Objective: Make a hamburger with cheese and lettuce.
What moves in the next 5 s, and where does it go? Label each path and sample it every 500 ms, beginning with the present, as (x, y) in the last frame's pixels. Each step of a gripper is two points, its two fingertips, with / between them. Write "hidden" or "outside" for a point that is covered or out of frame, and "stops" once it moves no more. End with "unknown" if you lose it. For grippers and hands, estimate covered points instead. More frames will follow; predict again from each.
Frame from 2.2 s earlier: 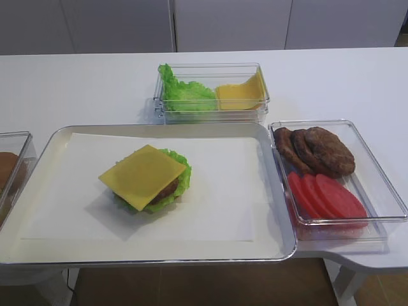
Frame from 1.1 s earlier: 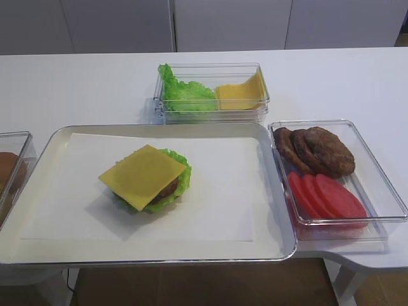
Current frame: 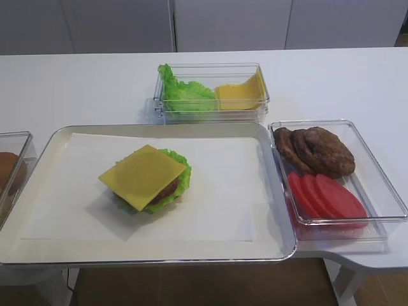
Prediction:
sesame top bun: hidden (9, 94) (49, 93) (86, 100) (111, 120) (120, 129) (146, 144) (148, 146) (148, 147) (147, 141) (147, 142)
robot's left gripper: outside outside (26, 74)/(29, 71) (59, 84)/(61, 81) (84, 106)/(86, 102) (94, 118)/(95, 113) (122, 132)/(123, 128) (125, 135)/(125, 131) (125, 137)/(126, 133) (124, 131)/(125, 127) (124, 130)/(125, 126)

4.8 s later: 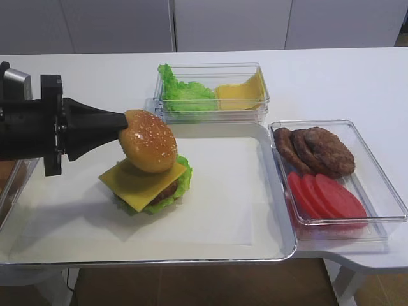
sesame top bun: (147, 141) (148, 144) (156, 150) (156, 149) (156, 150) (154, 143) (149, 145) (148, 148) (148, 151) stops
robot's left gripper: (124, 131)/(125, 126) (123, 129)/(124, 124) (131, 139)/(132, 135) (132, 137)/(133, 133) (132, 139)/(133, 135) (132, 131)/(132, 127) (123, 136)/(124, 132) (123, 127)/(124, 123) (124, 140)/(125, 136) stops

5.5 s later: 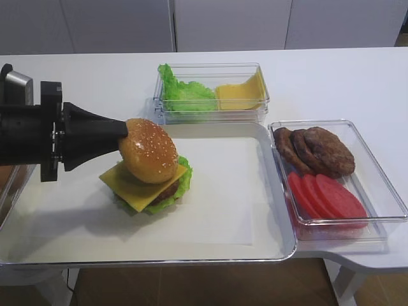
sesame top bun: (148, 151) (146, 153) (145, 155) (144, 158) stops
robot's left gripper: (123, 144)/(125, 134) (122, 153)/(126, 141) (122, 161)/(126, 149) (121, 167)/(126, 156) (121, 169)/(126, 158) (121, 170)/(126, 158) (121, 170)/(126, 158) (120, 170)/(125, 158) (119, 170)/(124, 159) (117, 172)/(123, 160) (117, 175)/(124, 163)

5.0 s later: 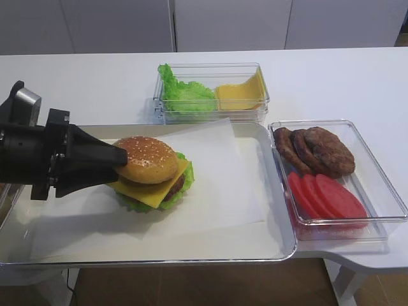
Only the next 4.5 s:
sesame top bun: (145, 160) (142, 162) (142, 165) (141, 167) (141, 169) (141, 171) stops
robot's left gripper: (117, 176)/(124, 162) (118, 179)/(127, 159) (117, 187)/(127, 165) (115, 191)/(127, 168) (113, 196)/(129, 169) (109, 208)/(126, 183) (109, 202)/(120, 185) (95, 192)/(105, 175) (98, 183)/(103, 174) (100, 177)/(104, 170)

